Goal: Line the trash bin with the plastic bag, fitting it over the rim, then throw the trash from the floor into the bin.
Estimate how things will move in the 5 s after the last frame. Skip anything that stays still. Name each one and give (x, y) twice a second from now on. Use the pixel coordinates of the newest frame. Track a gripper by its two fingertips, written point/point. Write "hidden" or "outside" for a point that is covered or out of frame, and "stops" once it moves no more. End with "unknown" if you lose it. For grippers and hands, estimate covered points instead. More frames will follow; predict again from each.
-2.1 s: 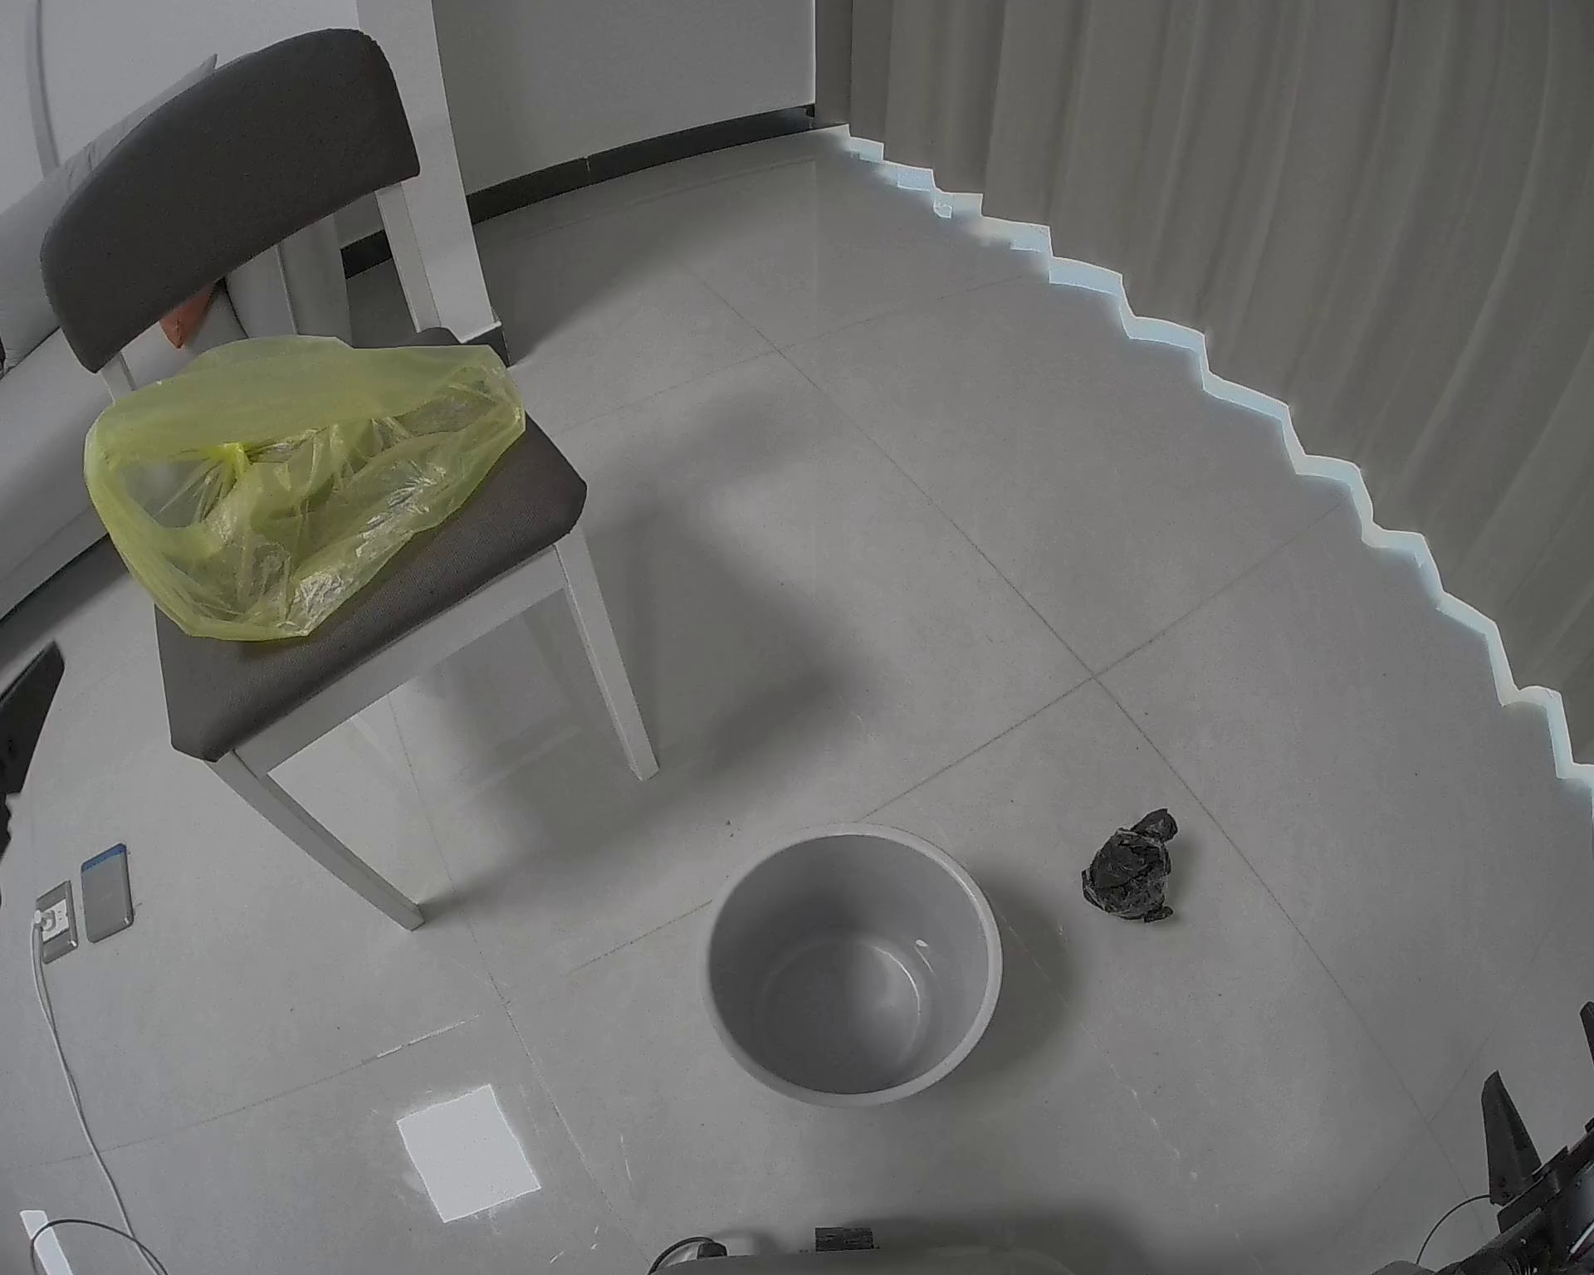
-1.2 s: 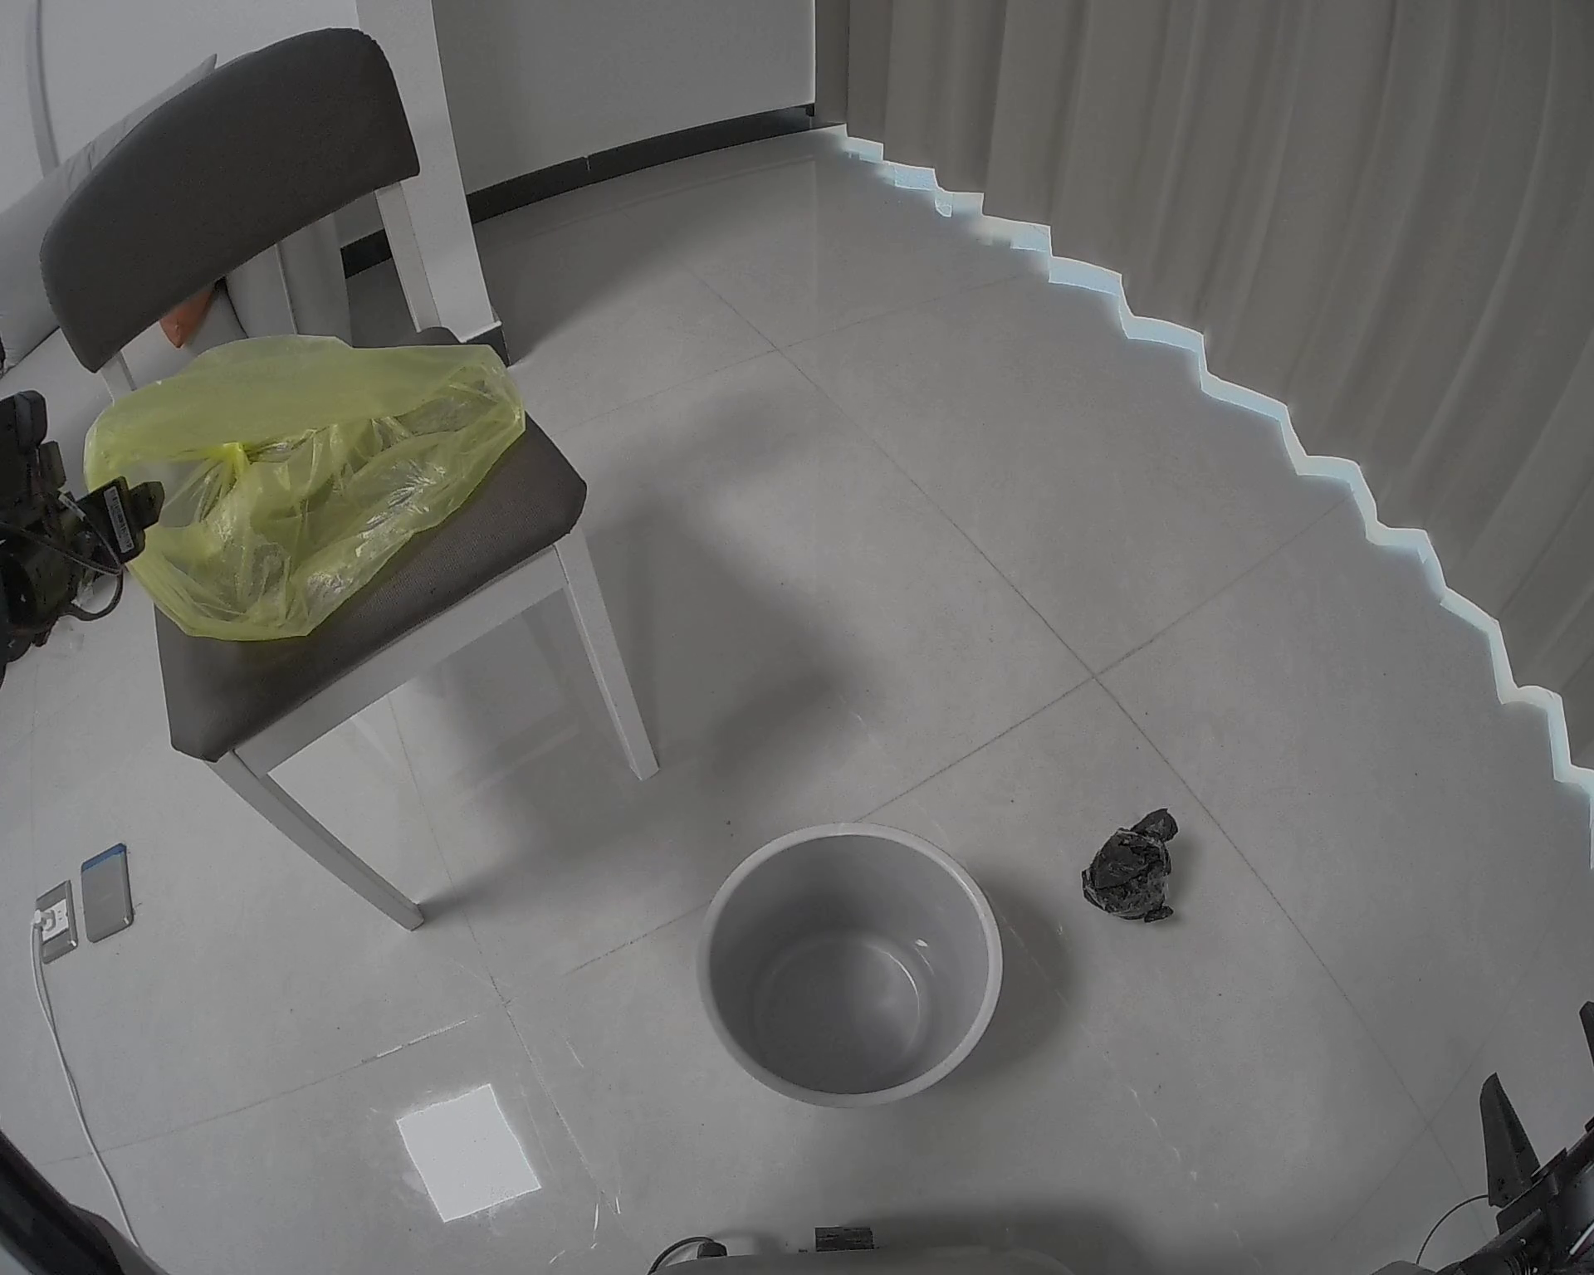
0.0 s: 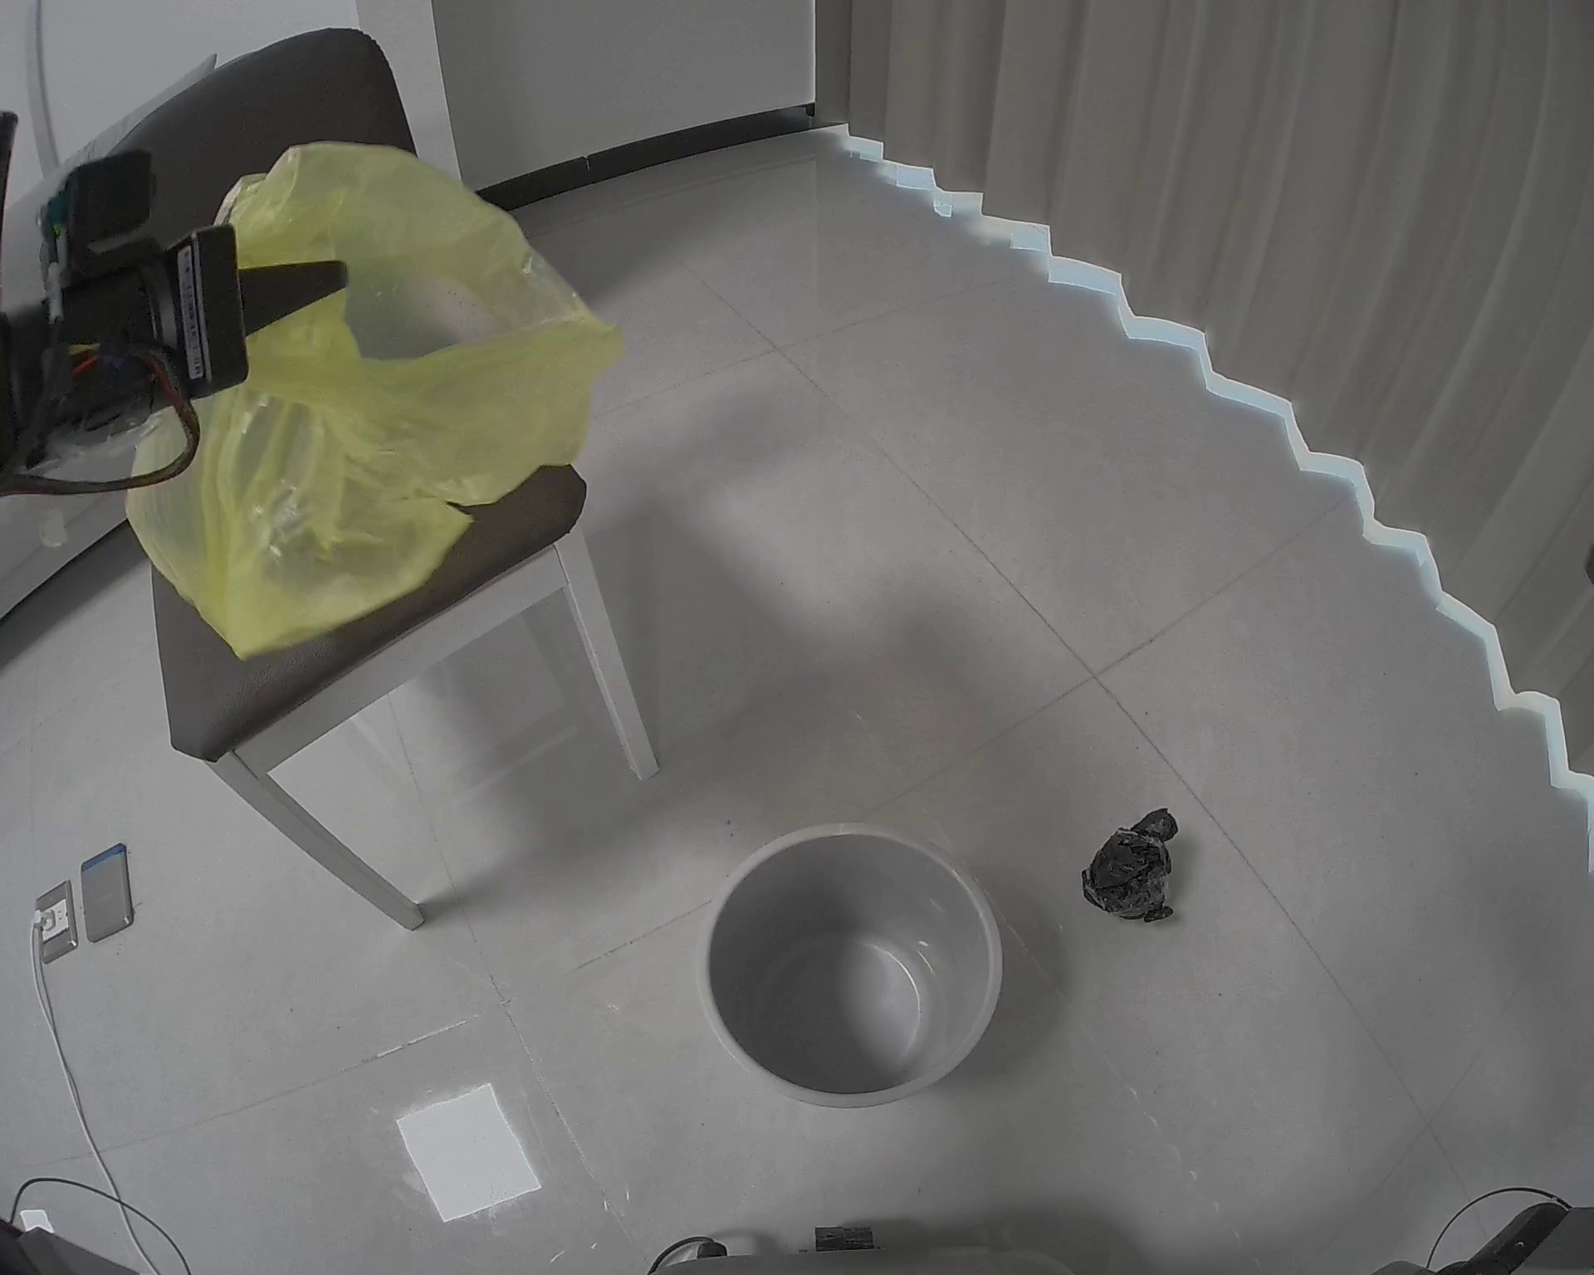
yellow plastic bag: (356, 386) (538, 492) (666, 536) (665, 503) (687, 518) (653, 489) (626, 446) (605, 422) (626, 442) (659, 438) (662, 424)
robot's left gripper: (340, 291)/(346, 289) (363, 292)/(365, 295) (465, 262)/(468, 265) (457, 216)/(459, 218) (465, 195)/(469, 196) (476, 163)/(480, 164) (477, 163)/(481, 163) (491, 189)/(495, 190) (497, 216)/(501, 217) (499, 210)/(504, 212) (502, 195)/(507, 196)
robot's right gripper: outside (1311, 320)/(1393, 334) (1200, 471)/(1288, 472) (1145, 652)/(1236, 625) (1267, 648)/(1338, 615) (1238, 762)/(1309, 699) (1046, 724)/(1148, 675) (1040, 640)/(1143, 613) (1063, 557)/(1165, 543) (1120, 481)/(1215, 479) (1120, 572)/(1210, 548)

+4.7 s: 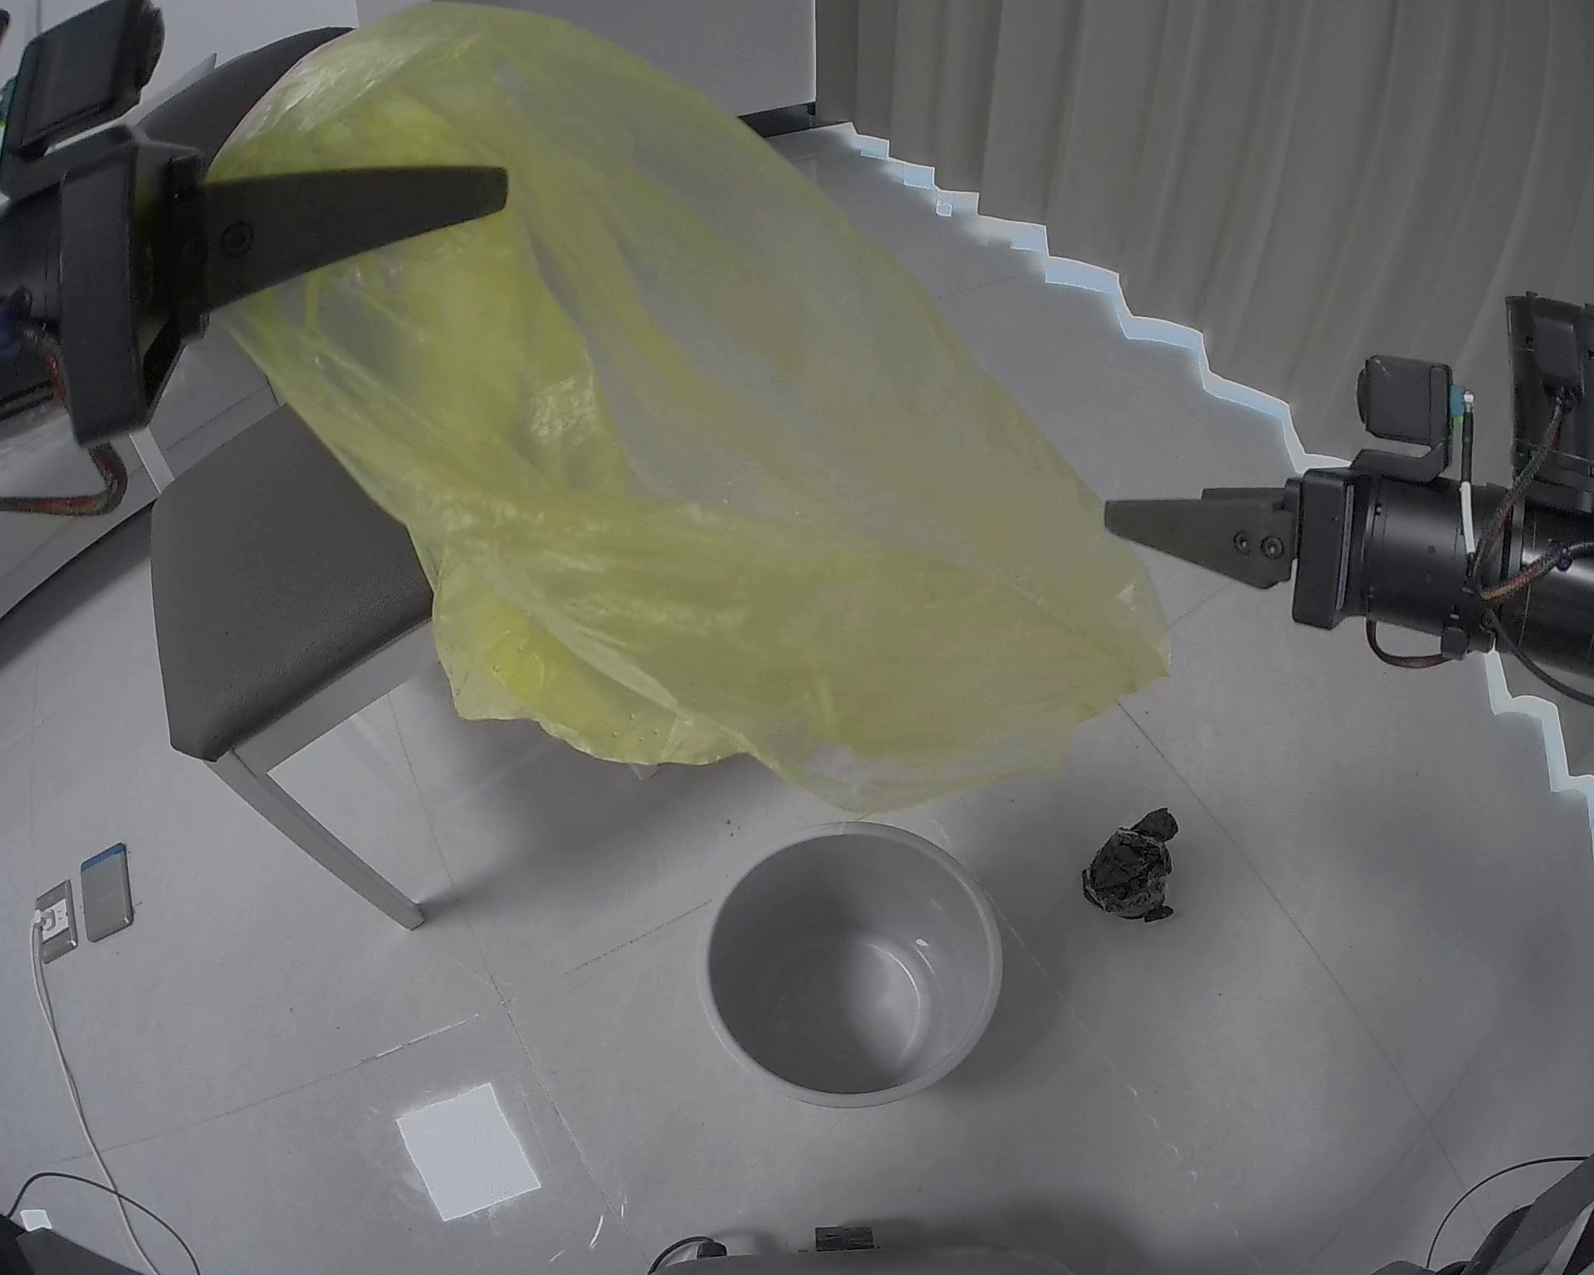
yellow plastic bag: (673, 436) (655, 416) (611, 414) (598, 416) (624, 429) (662, 558) (738, 797) (824, 940) (887, 992) (893, 1023) (872, 1021)
robot's left gripper: (499, 203)/(504, 204) (500, 185)/(505, 186) (481, 166)/(486, 167) (479, 168)/(483, 168) (489, 160)/(494, 160) (451, 399)/(457, 399) (562, 759)/(569, 759) (691, 843)/(698, 843) (782, 955)/(788, 956) (743, 991)/(750, 992) (692, 926)/(697, 926)
robot's right gripper: (1114, 515)/(1207, 506) (1111, 583)/(1202, 558) (987, 575)/(1092, 561) (926, 609)/(1029, 608) (949, 633)/(995, 632) (1017, 655)/(1022, 655) (1059, 803)/(1064, 801) (1092, 859)/(1098, 857) (1083, 916)/(1088, 914) (1072, 908)/(1077, 906) (1015, 857)/(1019, 856)

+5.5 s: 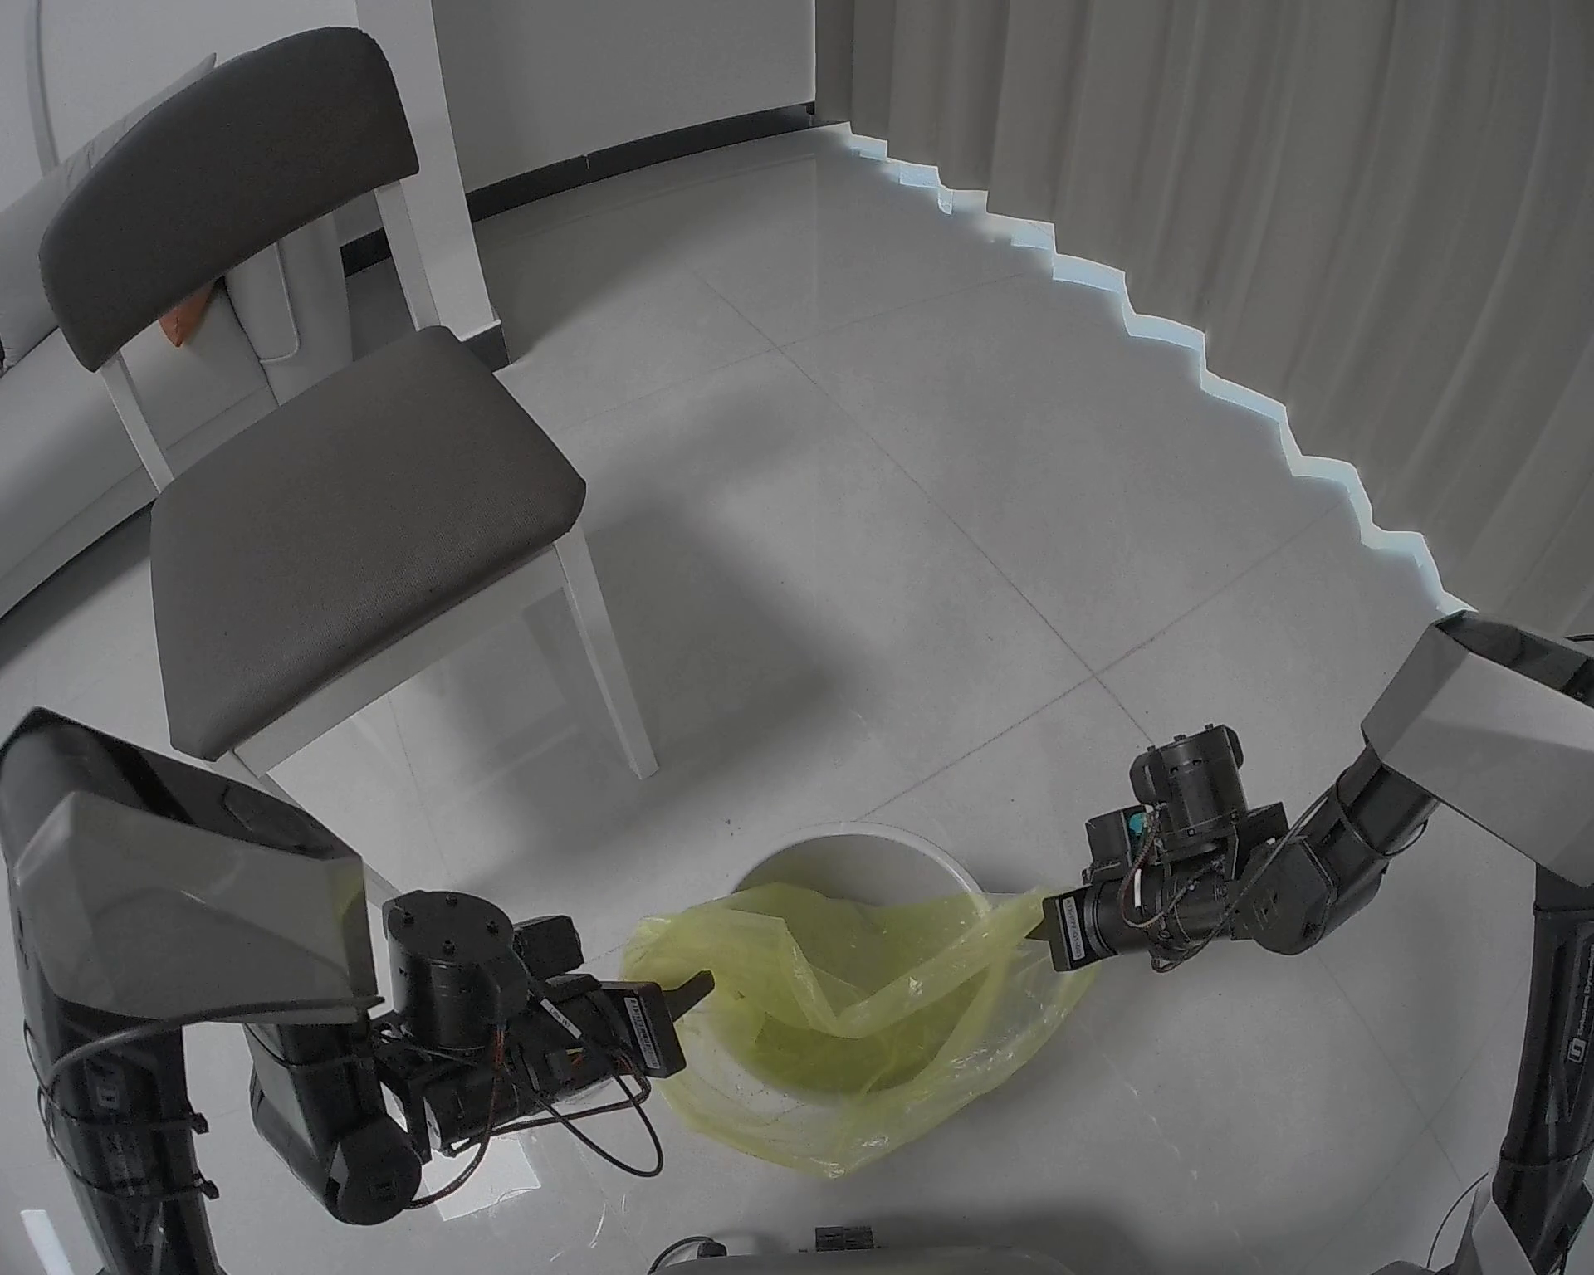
yellow plastic bag: (852, 1018) (848, 1022) (843, 1017) (842, 1016) (836, 1011) (829, 1006) (831, 1006) (834, 1001) (844, 979) (844, 966) (844, 954)
robot's left gripper: (706, 988)/(711, 988) (690, 998)/(695, 998) (686, 1003)/(709, 1003) (613, 1013)/(718, 1026) (503, 959)/(604, 977) (481, 928)/(581, 952) (471, 915)/(569, 938) (467, 914)/(564, 936) (463, 914)/(558, 934) (447, 907)/(541, 922) (446, 913)/(538, 924)
robot's right gripper: (1026, 931)/(1031, 930) (1010, 944)/(1062, 928) (1013, 912)/(1103, 866) (937, 947)/(1011, 843) (883, 1016)/(920, 890) (869, 1036)/(901, 918) (862, 1023)/(887, 931) (876, 968)/(877, 963) (920, 821)/(923, 815) (967, 696)/(970, 691) (923, 751)/(926, 746)

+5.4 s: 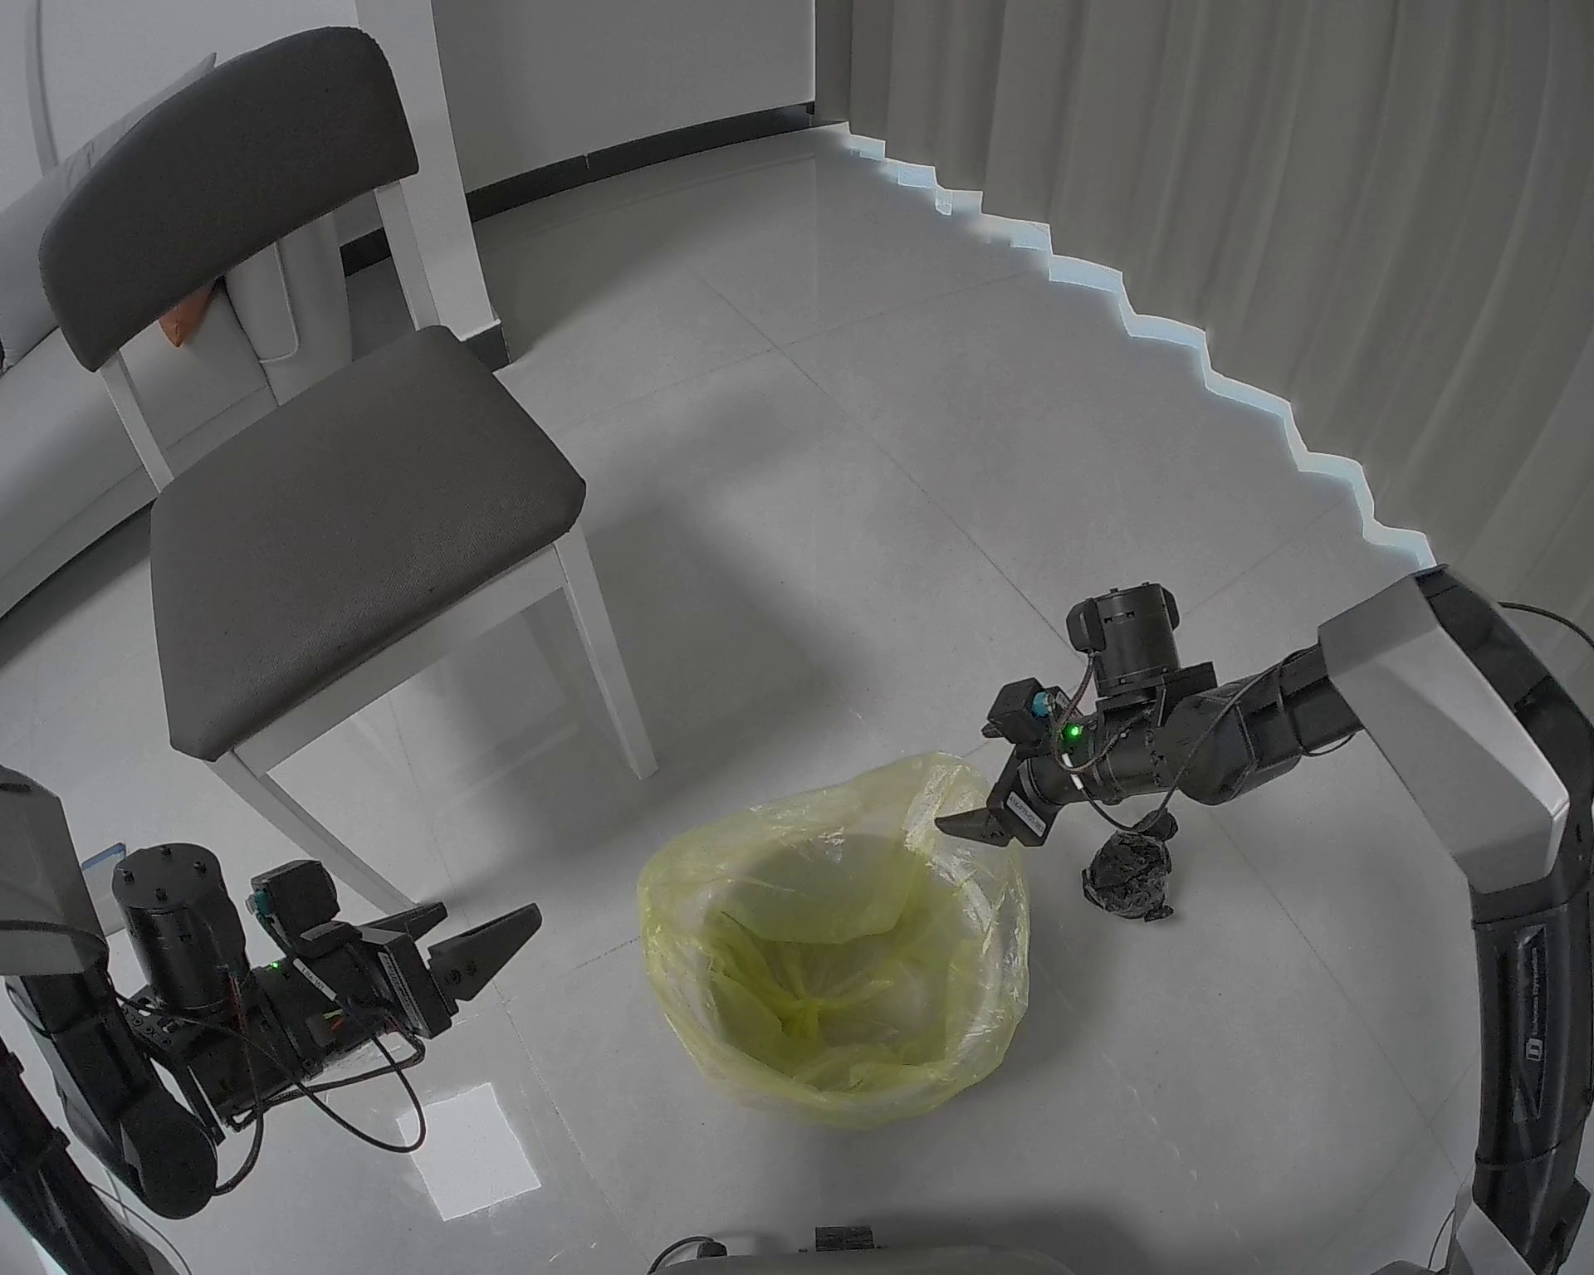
robot's left gripper: (446, 918)/(538, 927) (492, 930)/(589, 951) (573, 882)/(670, 908) (588, 899)/(686, 914) (619, 886)/(720, 892) (605, 872)/(703, 871) (611, 910)/(707, 912) (590, 907)/(687, 909) (586, 955)/(687, 970) (582, 965)/(678, 1009) (627, 958)/(723, 1005)
robot's right gripper: (940, 823)/(985, 739) (1016, 812)/(1079, 718) (1055, 877)/(1119, 778) (1043, 882)/(1107, 783) (1000, 894)/(1061, 804) (1003, 907)/(1062, 828) (1000, 932)/(1054, 857) (1029, 926)/(1083, 847) (1046, 919)/(1103, 829) (999, 936)/(1054, 838) (944, 982)/(994, 879)

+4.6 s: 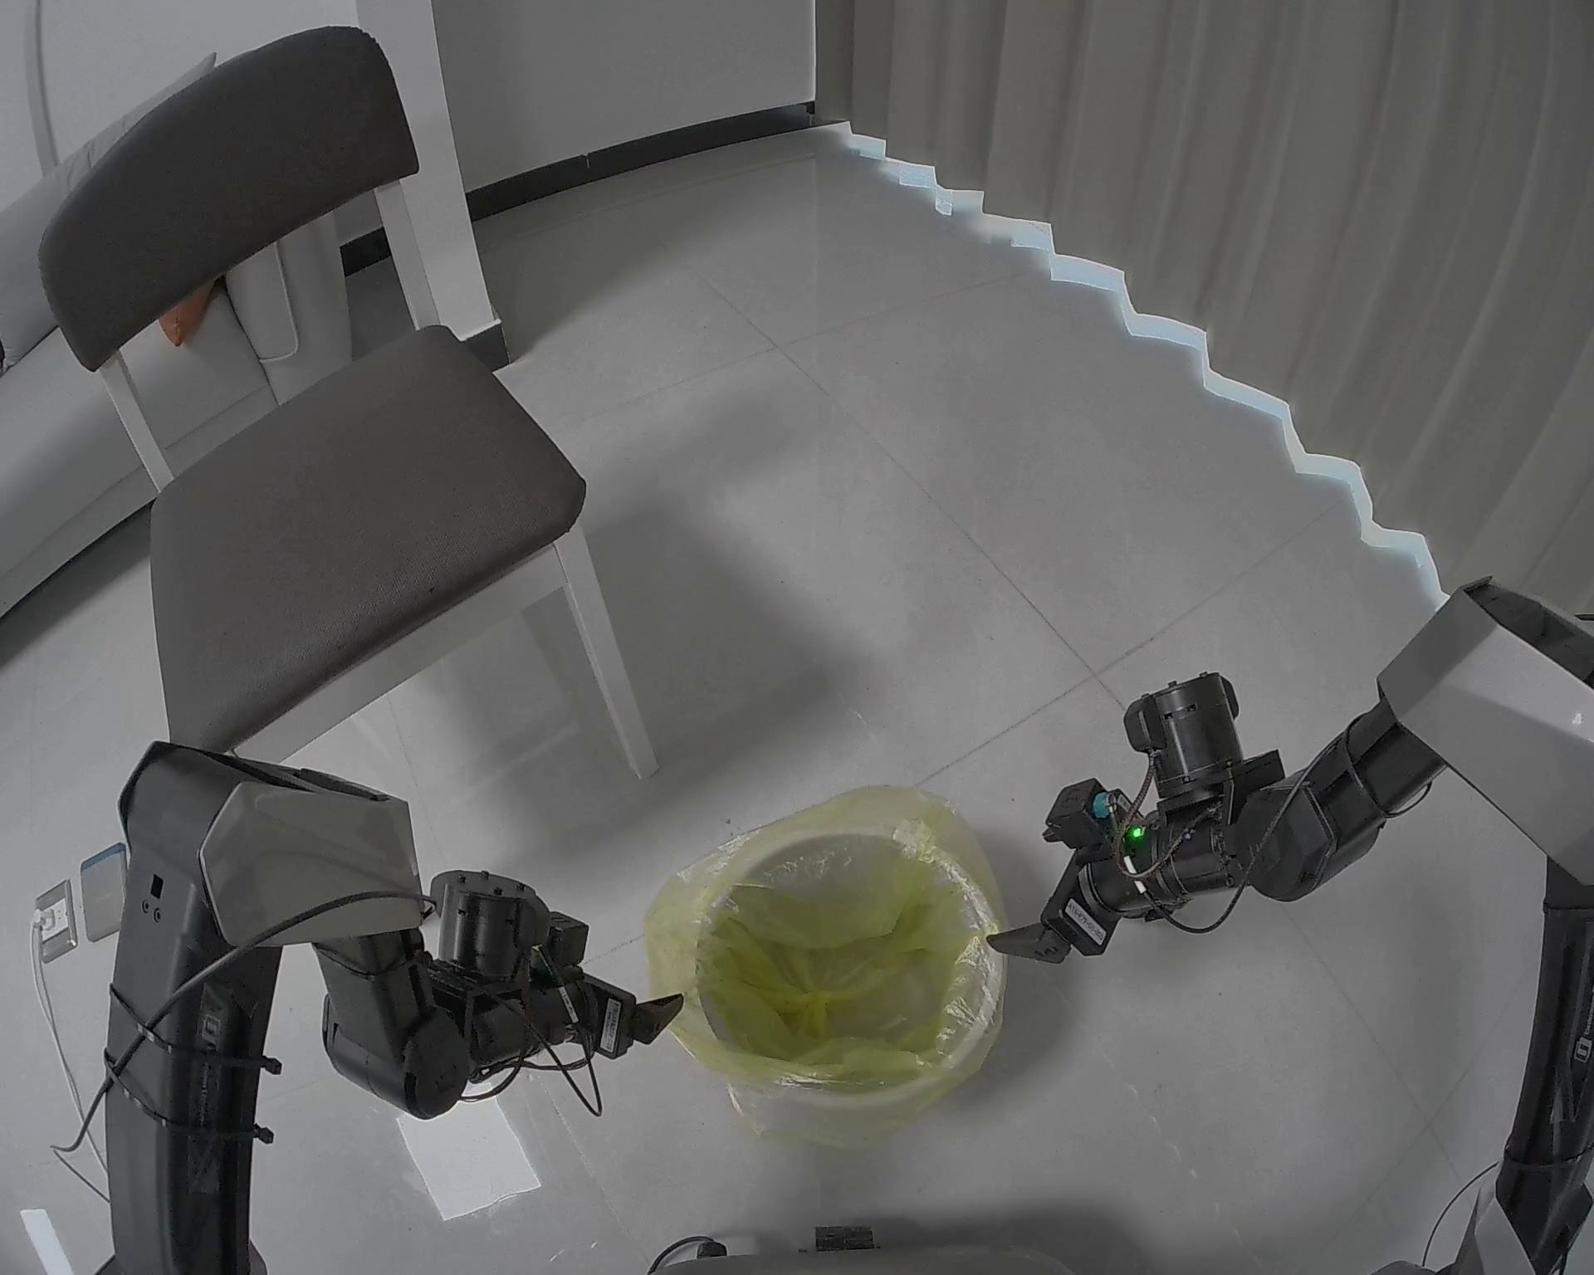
robot's left gripper: (584, 964)/(679, 1008) (620, 955)/(717, 1001) (596, 946)/(696, 988) (583, 937)/(684, 979) (589, 948)/(689, 991) (569, 966)/(671, 1011) (547, 973)/(651, 1019) (554, 978)/(657, 1024) (553, 966)/(655, 1007) (542, 957)/(642, 993) (551, 943)/(651, 978)
robot's right gripper: (994, 939)/(1048, 842) (926, 1001)/(973, 895) (862, 1071)/(900, 960) (823, 1149)/(848, 1035) (840, 1159)/(866, 1044) (834, 1038)/(879, 920) (810, 1072)/(847, 961) (803, 1114)/(833, 1005) (811, 1098)/(843, 983) (804, 1095)/(837, 982) (799, 1110)/(827, 1001)

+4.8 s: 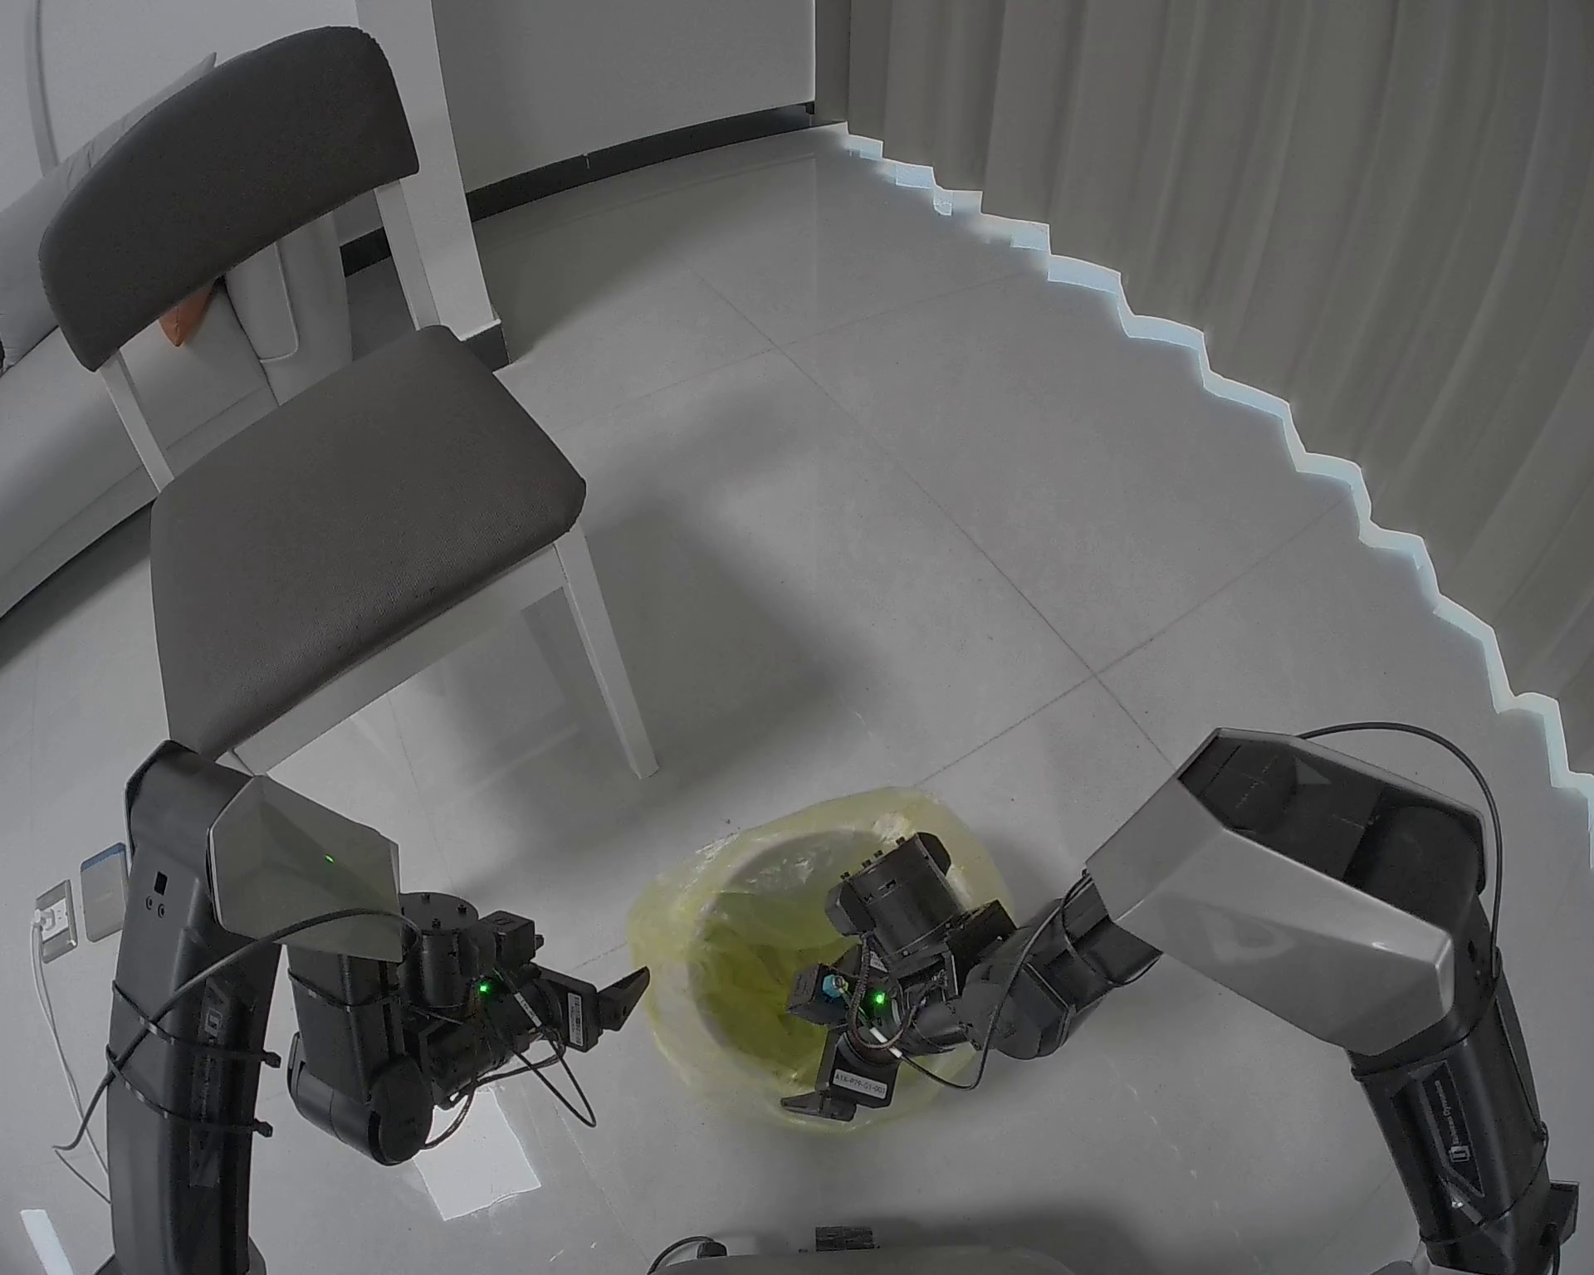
crumpled black trash: hidden (1131, 869) (1131, 869) (1131, 870) (1131, 871) (1131, 871) (1128, 849) (1063, 795) (885, 887) (855, 972) (844, 1001)
robot's left gripper: (546, 948)/(646, 984) (560, 933)/(658, 966) (574, 928)/(671, 958) (540, 915)/(642, 944) (526, 915)/(628, 944) (526, 920)/(629, 948) (522, 921)/(625, 950) (517, 935)/(620, 962) (503, 911)/(607, 935) (474, 876)/(577, 895) (467, 889)/(571, 909)
robot's right gripper: (793, 1100)/(823, 991) (828, 1112)/(856, 995) (1031, 914)/(1088, 803) (1132, 855)/(1195, 787) (1107, 864)/(1167, 810) (1097, 894)/(1155, 845) (1132, 851)/(1135, 848) (1066, 763)/(1070, 758) (894, 893)/(898, 885) (839, 996)/(843, 990) (836, 998)/(848, 978)

